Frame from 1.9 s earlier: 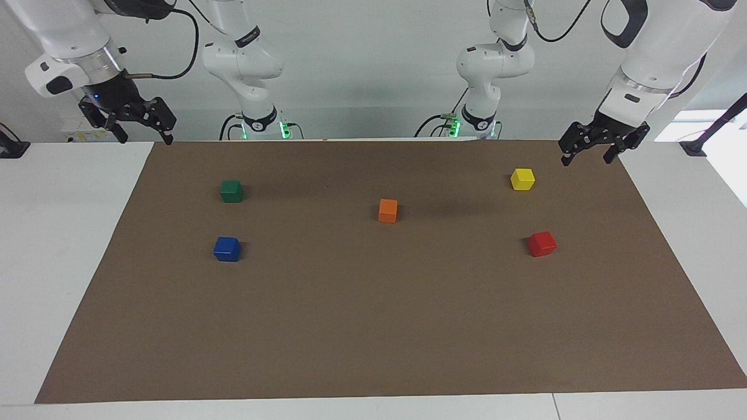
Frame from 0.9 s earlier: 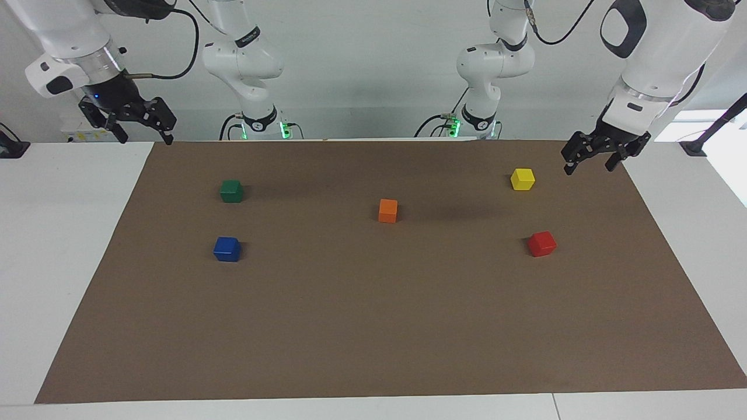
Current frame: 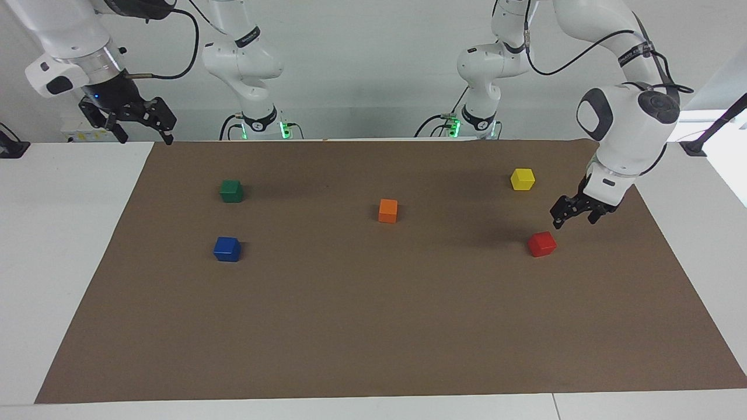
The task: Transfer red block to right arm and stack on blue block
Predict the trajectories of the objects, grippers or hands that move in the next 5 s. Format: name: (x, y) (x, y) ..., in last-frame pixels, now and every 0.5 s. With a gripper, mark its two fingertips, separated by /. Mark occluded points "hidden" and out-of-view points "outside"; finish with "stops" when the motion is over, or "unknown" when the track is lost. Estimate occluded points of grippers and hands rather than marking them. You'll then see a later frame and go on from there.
red block: (542, 244) (542, 244) (542, 244) (542, 242) (536, 218) (507, 184) (477, 166) (460, 162) (446, 161) (421, 162) (409, 160)
robot's left gripper: (554, 238)/(584, 231) (541, 248)/(568, 239) (535, 254)/(561, 246) (534, 253)/(549, 248) (533, 234)/(547, 227) (512, 192)/(519, 180) (472, 181)/(472, 166) (457, 175)/(455, 159) (436, 180)/(433, 165) (420, 179)/(416, 165) (406, 174)/(403, 159)
robot's right gripper: (126, 140)/(168, 141) (126, 140)/(168, 141) (126, 140)/(168, 141) (144, 150)/(184, 150) (199, 181)/(230, 174) (242, 205)/(263, 187) (295, 203)/(306, 178) (331, 198)/(331, 170) (383, 185)/(378, 160) (396, 183)/(390, 158) (409, 182)/(404, 157)

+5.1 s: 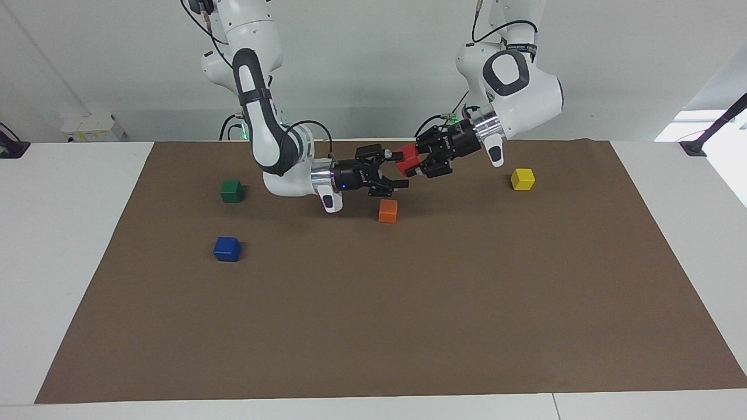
red block: (407, 160) (407, 160) (406, 161) (406, 163) (406, 163) (404, 169) (378, 184) (309, 199) (244, 212) (209, 221) (213, 240)
robot's left gripper: (406, 174)/(403, 159) (406, 174)/(402, 159) (406, 175)/(402, 160) (406, 176)/(403, 161) (406, 175)/(403, 161) (425, 181)/(415, 156) (484, 183)/(471, 158) (523, 184)/(521, 162) (536, 152)/(557, 140) (483, 118)/(515, 114) (519, 125)/(557, 122)
robot's right gripper: (409, 182)/(404, 157) (413, 180)/(408, 155) (418, 175)/(413, 150) (423, 169)/(419, 152) (423, 168)/(419, 152) (422, 169)/(419, 153) (399, 191)/(401, 177) (332, 204)/(342, 188) (230, 224)/(248, 214) (197, 234)/(219, 230) (203, 250)/(225, 249)

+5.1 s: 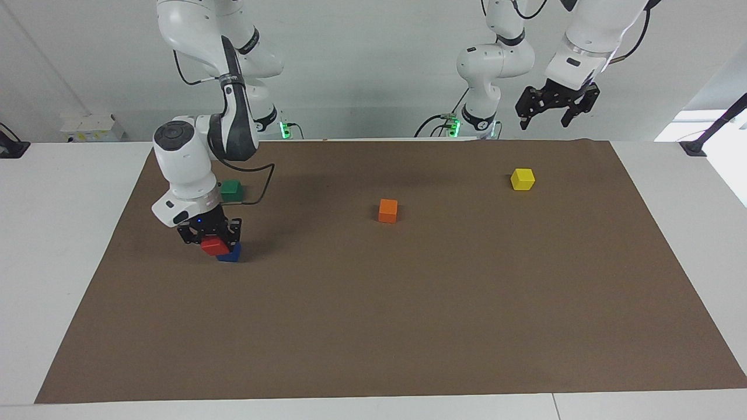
robot's left gripper: (524, 126)/(562, 123) (548, 137)/(585, 133) (543, 154)/(579, 150) (549, 162)/(585, 158) (549, 161)/(585, 158) (550, 162)/(585, 157) (550, 162)/(586, 158) (551, 163)/(588, 159) stops
robot's right gripper: (207, 250)/(229, 250) (208, 254)/(230, 253) (208, 254)/(229, 254) (209, 252)/(230, 254) (214, 252)/(234, 253) (212, 249)/(233, 251) (207, 246)/(239, 249) (198, 246)/(233, 249) (191, 231)/(228, 235) (181, 206)/(221, 210) (164, 175)/(206, 177)

